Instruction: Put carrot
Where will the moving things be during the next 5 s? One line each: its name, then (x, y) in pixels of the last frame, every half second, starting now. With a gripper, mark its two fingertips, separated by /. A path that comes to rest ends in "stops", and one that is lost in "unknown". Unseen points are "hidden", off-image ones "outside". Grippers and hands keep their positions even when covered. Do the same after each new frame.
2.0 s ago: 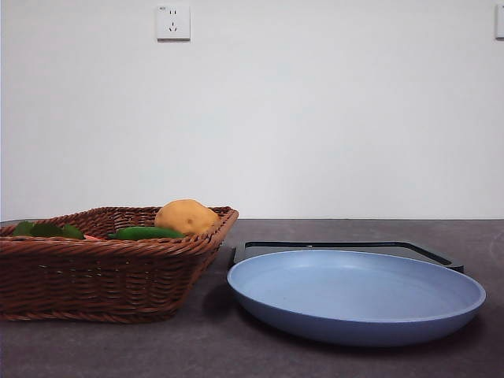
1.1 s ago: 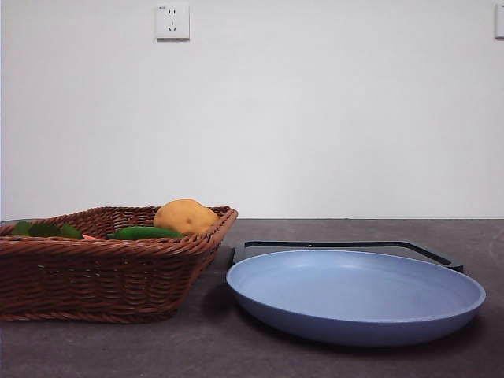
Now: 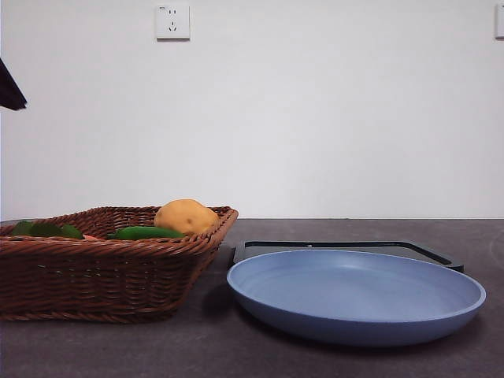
blue plate: (356, 296) (356, 296) (364, 287) (381, 213) (387, 187) (387, 187) (387, 187) (387, 192) (379, 238) (337, 233) (340, 244)
toy carrot with green leaves: (77, 246) (77, 246) (77, 246) (77, 246) (85, 248) (215, 83) (309, 112) (344, 174) (377, 224) (336, 223) (338, 233)
left gripper: (0, 134)/(24, 106) (40, 106)/(68, 76) (38, 114)/(70, 84) (62, 197)/(110, 186) (79, 245)/(118, 244) (219, 75)/(251, 67) (314, 102)/(355, 103) (334, 148)/(379, 146) (311, 36)/(357, 7) (272, 17)/(318, 0) (301, 2)/(347, 0)
right gripper: outside (455, 253)/(496, 273) (457, 278)/(469, 287) (486, 204)/(495, 213) (496, 178)/(502, 187) (496, 178)/(502, 187) (496, 178)/(502, 187) (495, 182)/(502, 191) (467, 229)/(477, 234) (402, 223)/(413, 226) (402, 212)/(429, 223)

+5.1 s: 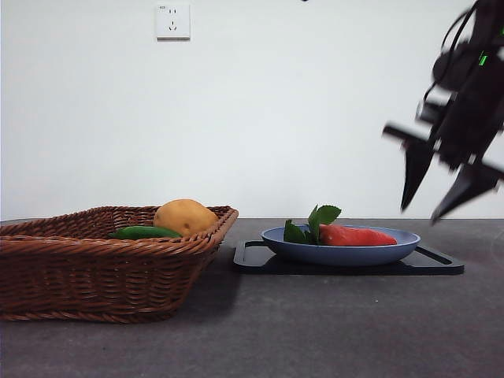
right gripper: (402, 211)/(432, 223) (475, 85)/(502, 96) outside outside outside outside outside outside outside outside outside

